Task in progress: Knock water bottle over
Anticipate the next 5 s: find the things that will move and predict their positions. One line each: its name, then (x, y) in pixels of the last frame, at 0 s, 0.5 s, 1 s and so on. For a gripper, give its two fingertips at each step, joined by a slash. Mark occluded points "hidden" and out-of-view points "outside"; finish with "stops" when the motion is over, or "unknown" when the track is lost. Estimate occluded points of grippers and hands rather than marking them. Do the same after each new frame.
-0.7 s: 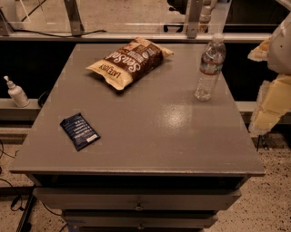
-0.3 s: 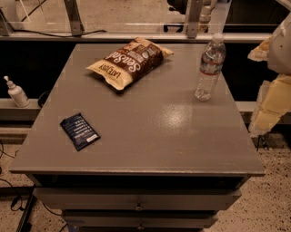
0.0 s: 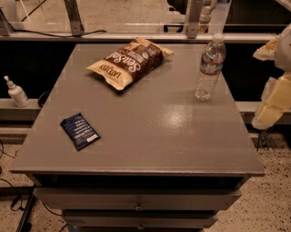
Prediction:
clear plastic water bottle: (211, 69) (211, 69) (211, 69) (211, 69) (211, 69) (207, 73) (196, 84) (185, 95) (179, 97) (178, 97) (183, 100)
robot gripper: (255, 55)/(256, 125) (265, 55)/(263, 112) (262, 55)/(257, 101) (250, 52)/(245, 93) (234, 53)/(230, 90) (220, 54)/(216, 90) (208, 53)/(209, 90) (197, 52)/(202, 91) (196, 51)/(201, 91) (211, 48)/(213, 88) (246, 41)/(241, 82)

